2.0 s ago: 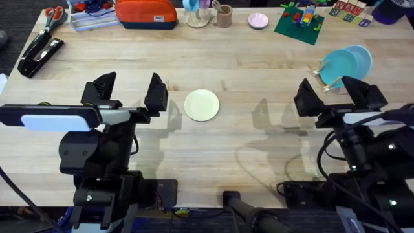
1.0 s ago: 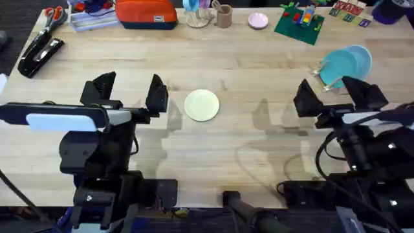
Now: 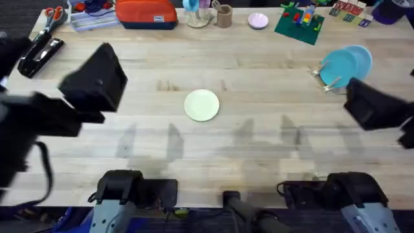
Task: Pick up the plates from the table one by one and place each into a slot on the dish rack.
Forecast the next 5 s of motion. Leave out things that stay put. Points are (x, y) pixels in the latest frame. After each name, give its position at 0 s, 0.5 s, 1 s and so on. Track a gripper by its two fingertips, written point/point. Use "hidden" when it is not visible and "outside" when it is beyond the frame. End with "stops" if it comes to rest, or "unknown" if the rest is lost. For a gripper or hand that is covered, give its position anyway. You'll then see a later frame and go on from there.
robot's left gripper: (27, 37)/(100, 41) (27, 6)/(100, 10) (71, 18)/(127, 18) (87, 28)/(137, 27) (112, 29)/(112, 29) (143, 32)/(143, 32) (158, 30)/(158, 30) (170, 54)/(170, 54) (185, 83)/(185, 83) (189, 97)/(189, 97) (189, 102)/(189, 102)
robot's right gripper: (357, 79)/outside (359, 55)/outside (351, 39)/(405, 29) stops

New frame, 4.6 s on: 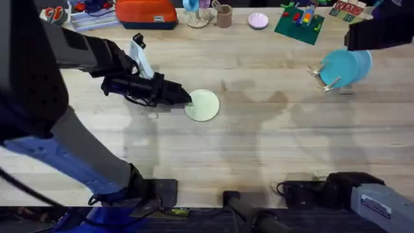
robot's right gripper: (351, 39)/(405, 28) (351, 39)/(405, 28) (351, 39)/(405, 28) (351, 39)/(405, 28) (324, 42)/(364, 40) (281, 55)/(308, 60) (239, 70)/(264, 72) (218, 80)/(243, 81) (209, 87)/(232, 88) (199, 96)/(223, 98) (192, 101)/(216, 103)

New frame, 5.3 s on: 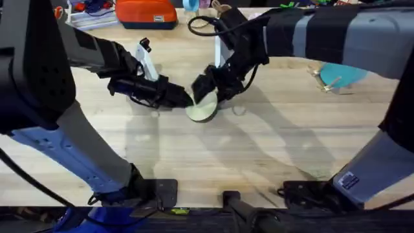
pale green plate: (201, 104) (200, 104) (198, 105) (202, 101) (234, 85) (288, 65) (341, 45) (378, 34) (391, 35) (403, 36) (405, 36)
robot's left gripper: (191, 102)/(191, 102) (191, 102)/(191, 102) (183, 100)/(183, 100) (166, 93)/(166, 93) (143, 94)/(172, 94) stops
robot's right gripper: (198, 101)/(211, 102) (204, 102)/(207, 102) (203, 103)/(205, 103) (203, 102)/(204, 102) (233, 79)/(233, 79) (290, 36)/(290, 36) (352, 34)/(352, 34) (388, 35)/(388, 35) (401, 33)/(401, 33) (413, 35)/(413, 35) outside

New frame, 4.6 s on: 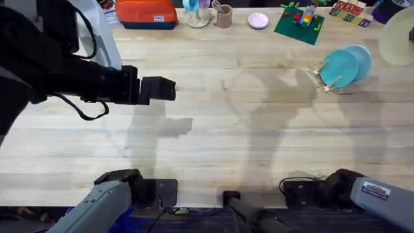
pale green plate: (406, 36) (405, 36) (404, 35) (402, 35) (398, 34) (391, 39) (380, 47) (368, 53) (362, 55) (363, 54) (370, 49)
robot's right gripper: outside outside outside outside (409, 33)/(409, 33) (401, 38)/(401, 38) (388, 46)/(388, 46) (377, 51)/(377, 51) (368, 54)/(368, 54) (368, 54)/(368, 54) (375, 50)/(375, 50)

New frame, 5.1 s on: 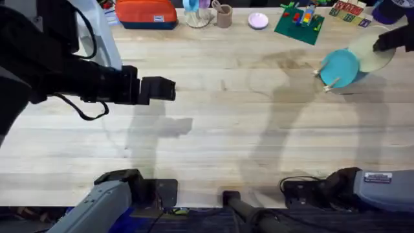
pale green plate: (371, 49) (380, 45) (385, 42) (377, 47) (369, 51) (361, 56) (357, 60) (353, 62) (347, 65) stops
robot's right gripper: (379, 48)/(379, 48) (389, 41)/(389, 41) (395, 41)/(395, 41) (386, 46)/(386, 46) (372, 52)/(372, 52) (369, 53)/(369, 53) (361, 58)/(361, 58) (361, 58)/(361, 58) (359, 59)/(363, 58) (363, 56)/(366, 55) (368, 45)/(397, 39)

